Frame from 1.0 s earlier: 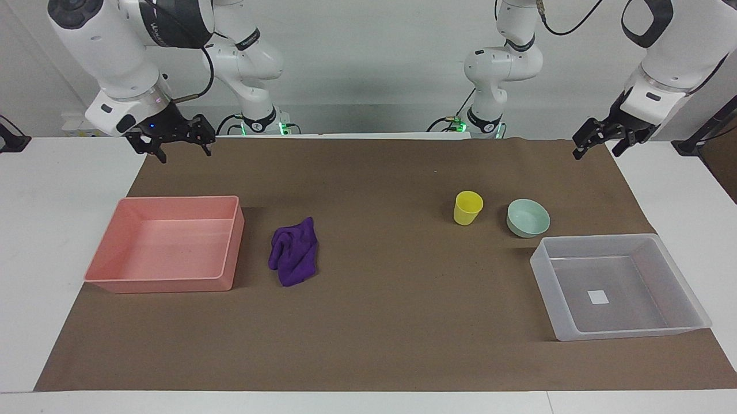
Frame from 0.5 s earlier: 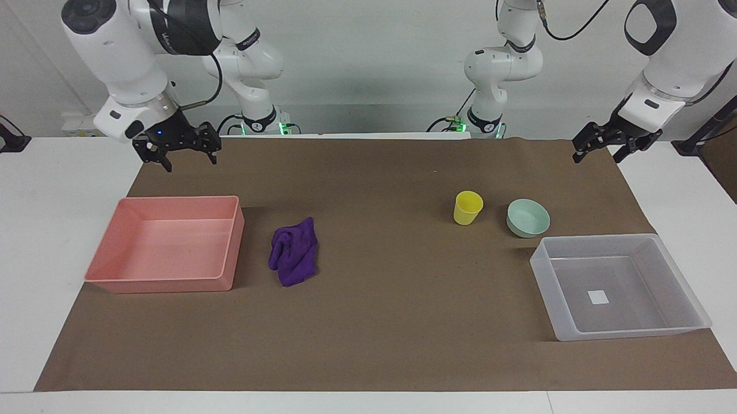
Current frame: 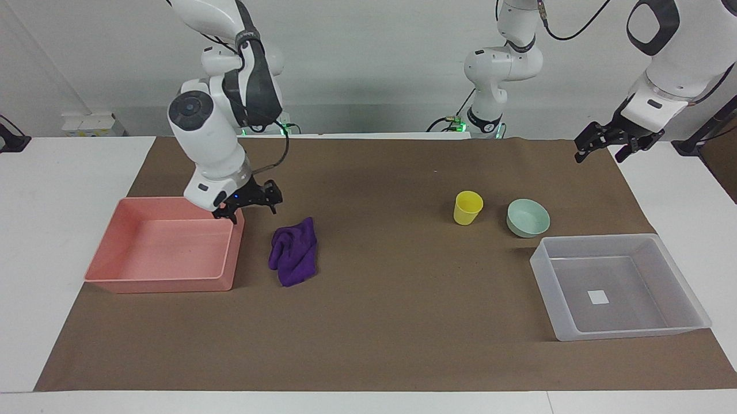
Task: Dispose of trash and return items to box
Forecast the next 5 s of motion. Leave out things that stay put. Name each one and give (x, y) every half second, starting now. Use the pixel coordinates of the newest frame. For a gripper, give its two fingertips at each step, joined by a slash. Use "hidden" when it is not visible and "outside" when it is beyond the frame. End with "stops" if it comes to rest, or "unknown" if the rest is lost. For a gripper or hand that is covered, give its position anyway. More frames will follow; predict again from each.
purple cloth: (294, 251) (294, 251) (295, 252) (277, 242) (227, 220) (193, 224) (204, 240) stops
pale green bowl: (527, 217) (527, 217) (527, 217) (527, 217) (525, 216) (522, 210) (532, 201) (588, 222) (601, 286) (592, 292) (591, 294)
robot's left gripper: (580, 159)/(618, 158) (580, 158)/(618, 158) (574, 170)/(609, 166) (520, 194)/(549, 189) (523, 215)/(543, 211) (535, 214)/(537, 214) (552, 193)/(553, 193) (604, 221)/(605, 220) (613, 283)/(614, 282) (600, 286)/(612, 280) (608, 234)/(635, 224)
robot's right gripper: (237, 221)/(273, 212) (271, 251)/(303, 243) (282, 254)/(298, 250) (274, 235)/(277, 235) (213, 210)/(216, 209) (182, 222)/(185, 222) (194, 235)/(200, 234) (178, 231)/(210, 228) (196, 207)/(232, 201) (191, 177)/(230, 171) (180, 151)/(221, 146)

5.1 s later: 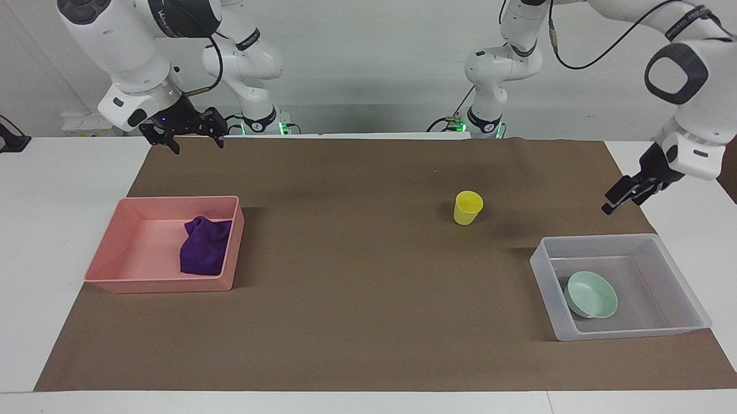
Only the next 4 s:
yellow cup: (468, 207) (468, 207) (468, 207) (468, 207) (472, 208) (498, 211) (582, 232) (598, 285) (592, 289)
robot's left gripper: (609, 211)/(637, 202) (542, 179)/(573, 174) (483, 194)/(512, 189) (471, 204)/(499, 200) (475, 212)/(487, 210) (510, 206)/(511, 206) (609, 235)/(610, 234) (610, 279)/(611, 279) (598, 281)/(610, 274)

